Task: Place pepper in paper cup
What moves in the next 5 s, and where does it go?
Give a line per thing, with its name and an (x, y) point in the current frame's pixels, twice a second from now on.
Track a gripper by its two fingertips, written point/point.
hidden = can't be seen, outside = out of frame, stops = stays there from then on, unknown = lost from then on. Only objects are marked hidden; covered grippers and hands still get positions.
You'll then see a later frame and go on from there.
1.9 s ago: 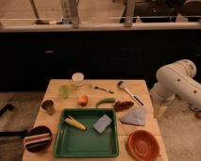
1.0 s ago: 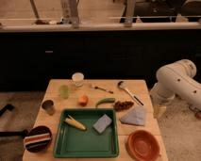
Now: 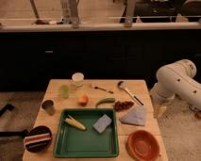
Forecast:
robot's right gripper: (155, 118)/(149, 96) (154, 118)/(149, 95) (139, 110)/(136, 88) (126, 103)/(128, 83) (122, 105)/(124, 86) (119, 105)/(123, 86) (111, 104)/(116, 86) (107, 103)/(112, 85) (104, 102)/(108, 85) (102, 105)/(107, 89) (102, 106)/(107, 91)

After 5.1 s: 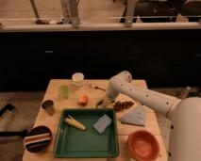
green chili pepper: (106, 101) (106, 101) (106, 101) (106, 101) (105, 95) (100, 87) (88, 82) (84, 81) (79, 77) (76, 74) (74, 74)
robot's right gripper: (103, 106)/(108, 91) (104, 108)/(109, 92) (104, 105)/(107, 96) (106, 100)/(106, 99) (107, 95)/(108, 94) (104, 87)/(104, 86) (91, 82)/(92, 81) (88, 81)/(88, 79) (87, 80)/(87, 79) (77, 75)/(77, 74) (76, 74)/(76, 73)

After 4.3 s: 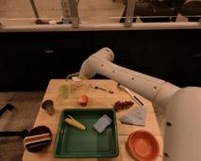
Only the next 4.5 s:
green chili pepper: (76, 75) (75, 74) (74, 73) (72, 72) (72, 73) (73, 74) (73, 74) (73, 74) (71, 77) hidden
robot's right gripper: (81, 77)/(81, 75) (76, 74)/(76, 73) (76, 73)/(76, 72) (76, 72)/(76, 71) (76, 74)/(76, 73) (76, 74)/(77, 73) (76, 77)/(77, 71) (75, 82)/(78, 66) stops

